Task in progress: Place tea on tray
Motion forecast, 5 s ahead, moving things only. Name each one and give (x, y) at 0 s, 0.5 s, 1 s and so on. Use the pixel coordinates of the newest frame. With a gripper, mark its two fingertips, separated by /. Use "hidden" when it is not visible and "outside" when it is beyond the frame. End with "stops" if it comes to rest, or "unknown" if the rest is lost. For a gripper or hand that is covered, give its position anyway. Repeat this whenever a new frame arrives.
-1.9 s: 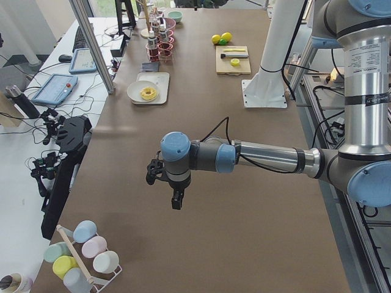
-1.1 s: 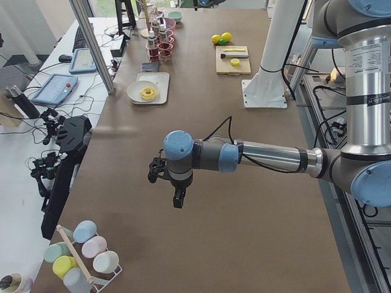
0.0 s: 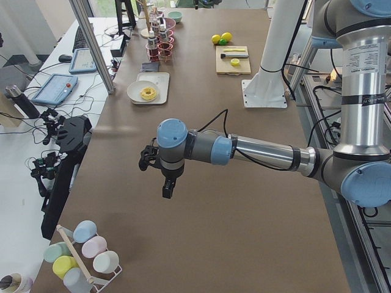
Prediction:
tea bottle with white cap: (164, 38) (164, 38) (164, 38) (164, 38) (164, 38) (164, 38) (164, 38) (164, 38) (164, 38) (163, 36) (163, 29)
robot's left gripper: (171, 196)/(177, 175) (166, 186)/(173, 165) (160, 177)/(170, 157) (161, 164)/(169, 145) (163, 160)/(171, 141) stops
robot's right gripper: (195, 11)/(194, 6) (194, 8)/(192, 4) (190, 4)/outside (183, 9)/(181, 4) (177, 18)/(175, 13) (170, 26)/(169, 21) (167, 29)/(167, 24) (163, 31)/(163, 27) (162, 31)/(161, 27) (161, 30)/(161, 28) (159, 21)/(159, 19)

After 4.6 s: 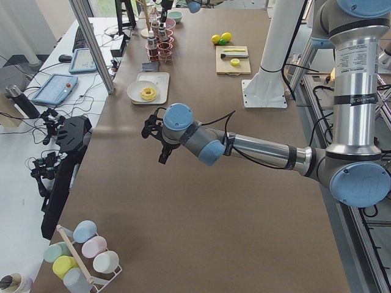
tea bottle with white cap: (163, 35) (163, 27) (162, 19) (168, 29) (177, 50) (186, 67) (192, 73) (195, 76) (196, 78) (198, 79) (198, 80)
robot's right gripper: (161, 29)/(161, 27) (158, 17)/(158, 16) (159, 4)/(159, 3) (158, 5)/(158, 4) (167, 33)/(167, 31) (183, 54)/(184, 51) (191, 61)/(191, 58) (194, 64)/(194, 62) (195, 66)/(195, 63) stops

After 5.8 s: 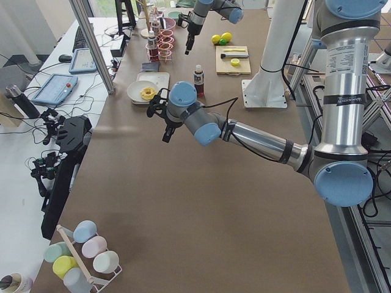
tea bottle with white cap: (199, 82) (199, 82) (199, 82) (199, 82) (199, 82) (199, 82) (199, 82) (199, 82) (199, 81) (191, 76) (176, 68)
robot's left gripper: (166, 141)/(174, 124) (171, 112)/(176, 97) (183, 76)/(185, 64) (199, 70)/(199, 60) (201, 70)/(201, 60) (196, 72)/(196, 63) (195, 73)/(196, 65) (196, 72)/(197, 64) (197, 72)/(197, 65) (195, 66)/(196, 62) (180, 55)/(180, 51)
robot's right gripper: (187, 57)/(188, 49) (186, 42)/(185, 34) (186, 34)/(185, 27) (187, 27)/(185, 21) stops

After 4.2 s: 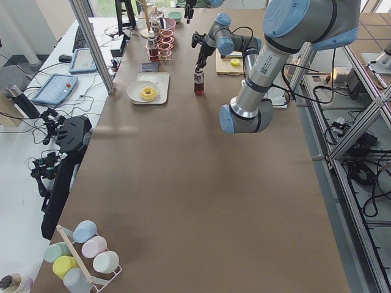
tea bottle with white cap: (199, 81) (184, 73) (169, 65) (155, 58) (147, 64) (148, 66) stops
robot's left gripper: (197, 69)/(197, 66) (190, 61)/(190, 57) (170, 48)/(170, 45) (150, 47)/(150, 44) (145, 54)/(145, 51) (149, 55)/(149, 52) (150, 54)/(150, 51) (149, 53)/(150, 46) (149, 49)/(149, 40) (156, 67)/(158, 57) (160, 114)/(166, 103)
robot's right gripper: (187, 24)/(184, 19) (187, 24)/(184, 19) (187, 24)/(184, 19) (187, 24)/(185, 19) (187, 24)/(185, 19) (187, 24)/(185, 19) (186, 25)/(184, 20) (186, 25)/(184, 20) (186, 25)/(185, 20) (187, 18)/(186, 13) (194, 10)/(192, 4)

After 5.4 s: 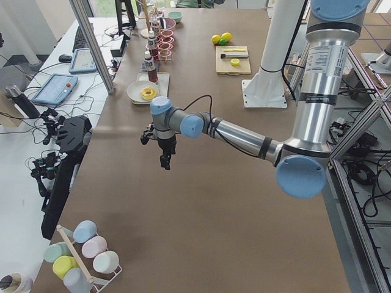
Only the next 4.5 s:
robot's left gripper: (167, 165)/(172, 151) (175, 202)/(180, 184) (184, 223)/(189, 202) (183, 224)/(188, 202) (183, 224)/(188, 202) (184, 225)/(189, 204) (186, 231)/(190, 209) stops

